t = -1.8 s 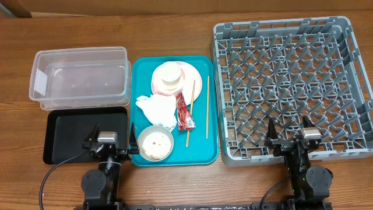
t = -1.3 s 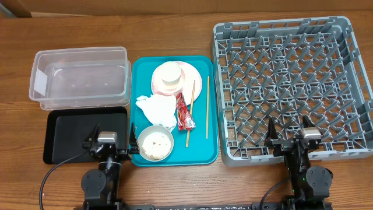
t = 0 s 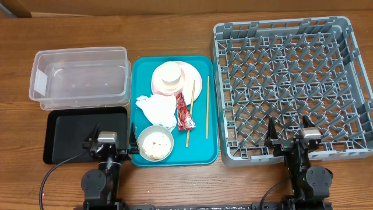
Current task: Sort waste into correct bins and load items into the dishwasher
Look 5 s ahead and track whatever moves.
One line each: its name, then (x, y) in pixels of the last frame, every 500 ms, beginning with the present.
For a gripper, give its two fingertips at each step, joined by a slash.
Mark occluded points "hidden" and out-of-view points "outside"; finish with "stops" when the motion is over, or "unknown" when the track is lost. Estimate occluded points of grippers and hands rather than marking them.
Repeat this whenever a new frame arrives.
robot's left gripper: (99, 124)/(131, 124) (99, 124)/(131, 124) (102, 128)/(134, 130) (100, 117)/(136, 126) (113, 110)/(143, 105) (130, 112)/(134, 111) (133, 110)/(135, 110) (138, 111)/(156, 108) (141, 114)/(159, 110) (143, 110)/(161, 106) (143, 109)/(163, 105)

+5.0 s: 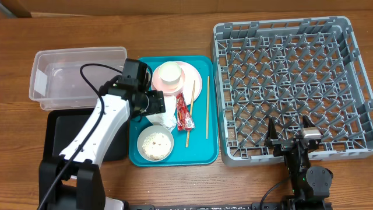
crumpled white napkin: (157, 111) (157, 111) (159, 111) (156, 99) (153, 87) (121, 79) (97, 82) (96, 87) stops
robot's left gripper: (143, 109)/(163, 105) (144, 112)/(162, 109) (145, 112)/(162, 109) (153, 114)/(161, 113) (158, 101)/(158, 101) (109, 66)/(109, 66) (89, 82)/(90, 82) (84, 90)/(101, 81) (106, 89)/(118, 82) (157, 107)/(160, 106) (178, 114)/(191, 115)

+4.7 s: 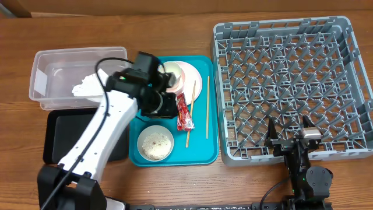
red wrapper: (184, 113) (184, 113) (184, 113) (184, 113) (183, 115) (179, 111) (159, 97) (106, 82) (97, 78) (101, 73) (101, 73)
wooden chopstick: (191, 114) (191, 114) (191, 114) (191, 114) (191, 114) (197, 115) (209, 118) stops
robot's left gripper: (172, 113)/(178, 113) (175, 113)/(189, 113) (171, 112)/(185, 112) (173, 117)/(184, 116) (175, 117)/(185, 116) (179, 122)/(179, 122) (157, 93)/(157, 93) (95, 81)/(95, 81) (86, 86)/(96, 78) (100, 87)/(111, 78) (159, 124)/(159, 124)

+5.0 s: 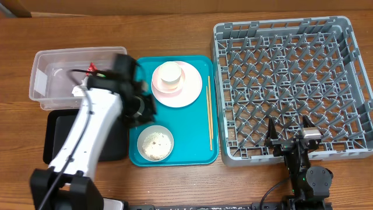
grey bowl: (156, 143) (156, 143) (156, 143) (156, 143) (156, 143) (155, 143) (155, 143) (154, 146) (154, 146) (153, 147) (150, 137)
white rice: (156, 146) (156, 146) (156, 146) (156, 146) (156, 146) (156, 146) (156, 146) (155, 149) (154, 149) (154, 150) (150, 140)
robot's left gripper: (155, 122)/(155, 122) (182, 145)/(190, 146) (174, 141)/(183, 142) (173, 141)/(180, 142) (170, 143)/(177, 144) (169, 145)/(174, 145) (170, 146)/(173, 146) (171, 146)/(173, 146) (171, 147)/(174, 147) (172, 148)/(172, 148) (173, 144)/(173, 144)

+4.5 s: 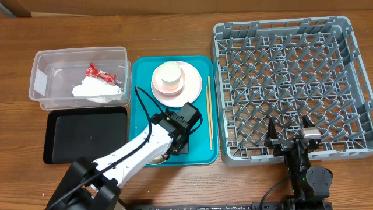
grey bowl: (153, 147) (149, 137) (146, 127) (121, 124) (108, 121) (101, 116) (89, 115) (87, 110) (86, 107) stops
white rice: (154, 150) (150, 140) (146, 130) (120, 127) (105, 124) (96, 128) (87, 142) (86, 141) stops
robot's left gripper: (172, 148)/(172, 148) (174, 143)/(174, 143) (165, 126)/(165, 126) (137, 117)/(137, 117) (117, 111)/(117, 111) (99, 108)/(99, 108) (84, 111)/(84, 111) (80, 105)/(80, 105) stops

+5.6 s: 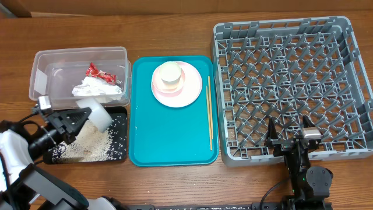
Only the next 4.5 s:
grey bowl: (95, 114) (120, 115) (145, 117) (153, 123) (154, 124) (154, 126) (156, 129) stops
robot's left gripper: (91, 110)/(91, 110) (118, 104)/(118, 104) (153, 110)/(153, 110) (173, 125)/(173, 125) (173, 124)/(173, 124) (172, 128)/(172, 128) (170, 127)/(176, 127) (155, 89)/(161, 88) (70, 103)/(94, 80) (69, 105)/(93, 81)
robot's right gripper: (271, 119)/(303, 116) (271, 119)/(303, 116) (271, 119)/(303, 116) (271, 119)/(303, 116) (271, 119)/(303, 116) (270, 119)/(303, 116) (273, 118)/(303, 115) (258, 101)/(284, 92) (205, 114)/(224, 108) (186, 126)/(213, 117)

